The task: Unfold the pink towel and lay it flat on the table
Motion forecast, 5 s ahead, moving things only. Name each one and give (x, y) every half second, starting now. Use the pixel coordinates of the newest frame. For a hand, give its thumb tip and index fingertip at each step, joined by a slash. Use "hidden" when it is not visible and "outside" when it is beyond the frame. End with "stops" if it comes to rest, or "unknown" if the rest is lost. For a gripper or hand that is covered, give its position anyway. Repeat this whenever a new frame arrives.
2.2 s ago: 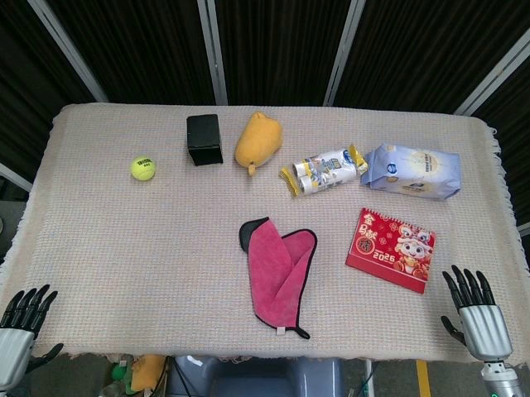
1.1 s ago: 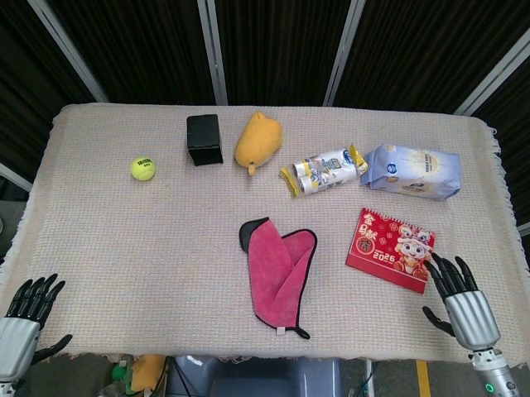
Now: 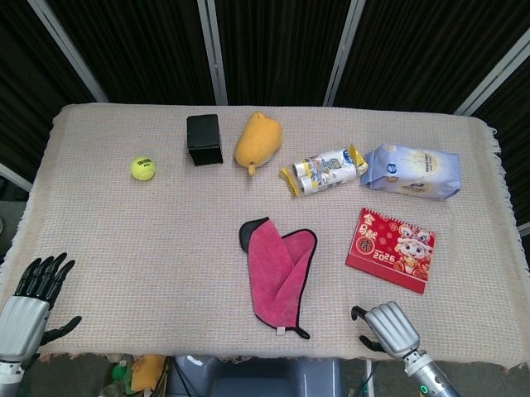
pink and black towel: (277, 273) (277, 273) (277, 273) (277, 273) (277, 273) (277, 273) (277, 273) (277, 273) (277, 270) (277, 263) (275, 251)
right robot hand: (361, 337)/(354, 318) (340, 341)/(331, 324) (329, 345)/(318, 329) (318, 350)/(304, 332) (311, 345)/(299, 329) (306, 343)/(297, 328) (303, 336)/(298, 328) (301, 330)/(298, 324) (298, 316)/(296, 310) (290, 294)/(287, 287) (279, 251)/(277, 245)

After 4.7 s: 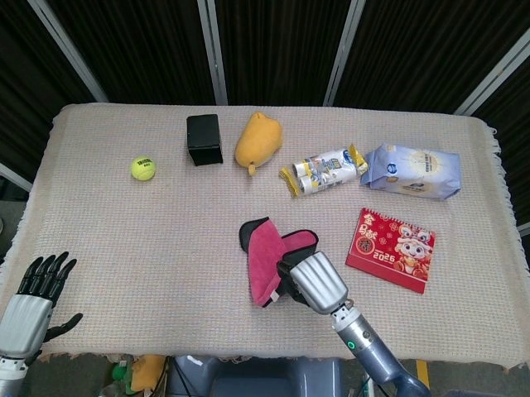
pink and black towel: (277, 260) (274, 246) (269, 220) (270, 219) (270, 218) (269, 218) (269, 221) stops
left robot hand: (81, 314)/(75, 261) (80, 311)/(74, 256) (80, 306)/(73, 250) (111, 288)/(101, 233) (143, 268)/(136, 215) (177, 250)/(170, 197) (207, 240)/(196, 184) (222, 236)/(212, 180) (236, 236)/(228, 180) (248, 237)/(241, 180) (255, 234)/(250, 178)
right robot hand: (283, 280)/(282, 273) (276, 232)/(273, 226) (277, 185)/(275, 178) (282, 182)/(280, 174) (283, 180)/(282, 172) (282, 180)/(280, 173) (279, 183)/(277, 176) (277, 182)/(275, 174) (273, 183)/(272, 176) (272, 186)/(271, 178) (272, 188)/(271, 181)

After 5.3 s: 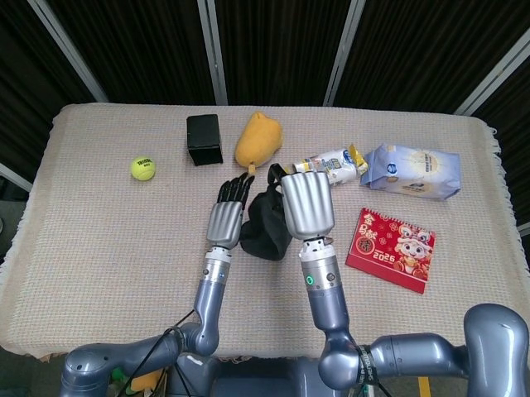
pink and black towel: (267, 224) (266, 224) (266, 224) (267, 224) (268, 224) (269, 224) (269, 224) (270, 225) (272, 221) (276, 208) (281, 193)
left robot hand: (258, 230)/(253, 176) (242, 227)/(232, 175) (229, 215)/(223, 179) (234, 212)/(234, 195) (238, 211)/(239, 197) (239, 209)/(240, 201) (233, 206)/(234, 199) (226, 198)/(229, 192) (222, 191)/(224, 185) (223, 179)/(225, 174) (229, 169)/(231, 163)
right robot hand: (272, 189)/(271, 182) (274, 189)/(273, 182) (274, 189)/(273, 182) (275, 190)/(274, 182) (275, 191)/(274, 184) (278, 191)/(277, 184) (282, 192)/(282, 185) (291, 193)/(291, 187) (312, 191)/(313, 184) (328, 179)/(329, 173) (340, 164)/(342, 158)

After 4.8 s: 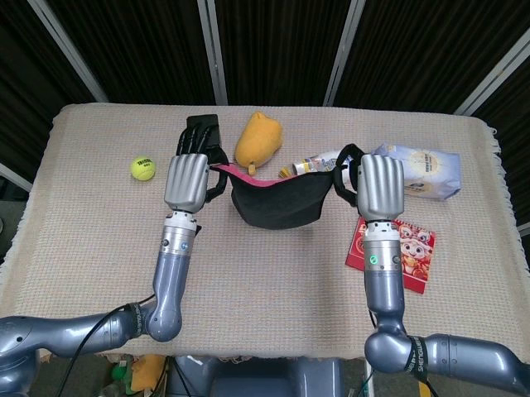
pink and black towel: (278, 198) (286, 185) (297, 188) (305, 186) (305, 201) (295, 222) (289, 235) (287, 243) (285, 251) stops
left robot hand: (224, 171)/(225, 165) (236, 165)/(238, 160) (246, 172)/(248, 166) (252, 178)/(255, 172) (245, 206)/(248, 198) (237, 226)/(240, 219) (233, 243)/(236, 236) (234, 261)/(238, 254) (233, 285)/(242, 265) (223, 297)/(239, 253) (196, 288)/(203, 232)
right robot hand: (337, 171)/(339, 165) (345, 154)/(348, 147) (363, 151)/(365, 145) (372, 152)/(375, 146) (383, 179)/(384, 172) (378, 206)/(379, 200) (371, 233)/(371, 227) (370, 253)/(371, 246) (377, 266)/(376, 244) (381, 269)/(378, 228) (379, 263)/(374, 221)

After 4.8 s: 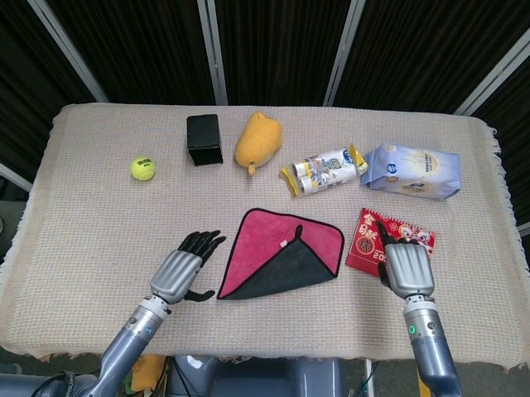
left robot hand: (213, 292)/(225, 238) (171, 283)/(171, 222) (129, 272)/(119, 212) (118, 269)/(104, 207) (119, 270)/(106, 209) (120, 271)/(108, 210) (122, 273)/(110, 211) stops
right robot hand: (381, 264)/(378, 222) (376, 261)/(369, 219) (347, 246)/(342, 228) (318, 246)/(315, 237) (307, 245)/(301, 234) (307, 244)/(300, 232) (312, 246)/(308, 235) (314, 250)/(310, 240) (306, 252)/(302, 243) stops

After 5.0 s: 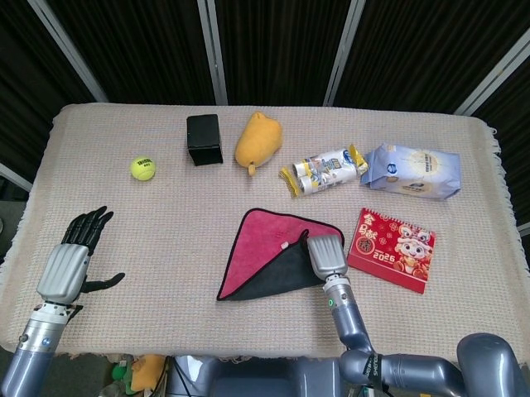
pink and black towel: (282, 255) (282, 255) (282, 255) (282, 257) (282, 259) (282, 265) (284, 269) stops
left robot hand: (123, 274)/(113, 213) (124, 274)/(113, 213) (125, 276)/(114, 214) (127, 278)/(117, 216) (127, 278)/(117, 216) (127, 279)/(118, 217) (127, 280)/(118, 218) (127, 280)/(118, 217) (128, 281)/(121, 219) (131, 283)/(126, 222) (135, 288)/(136, 228)
right robot hand: (304, 250)/(303, 244) (305, 251)/(304, 245) (309, 256)/(308, 250) (312, 272)/(311, 266) (317, 292)/(316, 286) (325, 305)/(324, 299) (333, 315)/(330, 307) (339, 322)/(326, 287) (356, 298)/(345, 255) (379, 277)/(373, 233) (401, 282)/(400, 238)

